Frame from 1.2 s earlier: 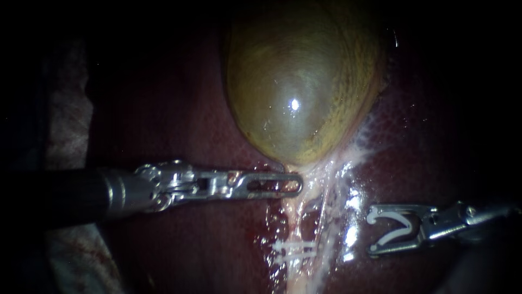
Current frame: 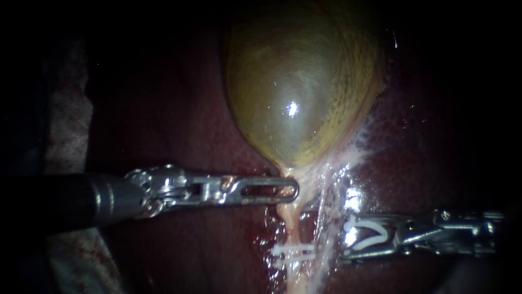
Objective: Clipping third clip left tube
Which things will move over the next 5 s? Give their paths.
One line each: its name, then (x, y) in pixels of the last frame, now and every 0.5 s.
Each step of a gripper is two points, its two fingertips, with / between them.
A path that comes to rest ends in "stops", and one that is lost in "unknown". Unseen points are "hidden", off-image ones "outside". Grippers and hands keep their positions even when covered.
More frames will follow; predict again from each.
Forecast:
white surgical clip: (365, 235) (340, 229) (317, 229) (308, 226) (302, 228) (293, 231) (277, 235) (274, 241) (271, 242) (269, 237) (267, 233)
pale pink cystic duct: (293, 229) (291, 231) (288, 233) (279, 234) (277, 235) stops
left gripper: (299, 189)/(296, 193) (297, 194)/(294, 198) (294, 197)/(292, 201) (282, 198)/(280, 203) stops
right gripper: (348, 216)/(339, 259) (323, 213)/(314, 249) (301, 212)/(290, 245) (293, 211)/(281, 243) (287, 213)/(275, 244) (281, 217)/(268, 247) (263, 222)/(250, 248) (259, 229)/(249, 255) (256, 231)/(247, 256) (253, 226)/(244, 250) (251, 223)/(242, 245)

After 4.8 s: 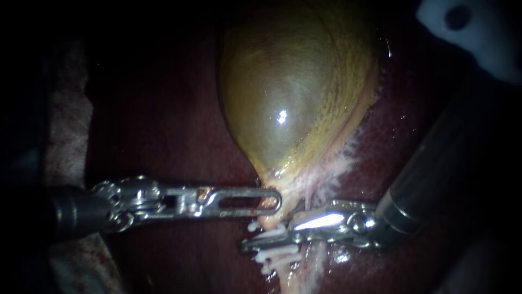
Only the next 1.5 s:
right gripper: (252, 223)/(242, 247) (249, 223)/(242, 242) (246, 223)/(241, 237) (244, 223)/(241, 234)

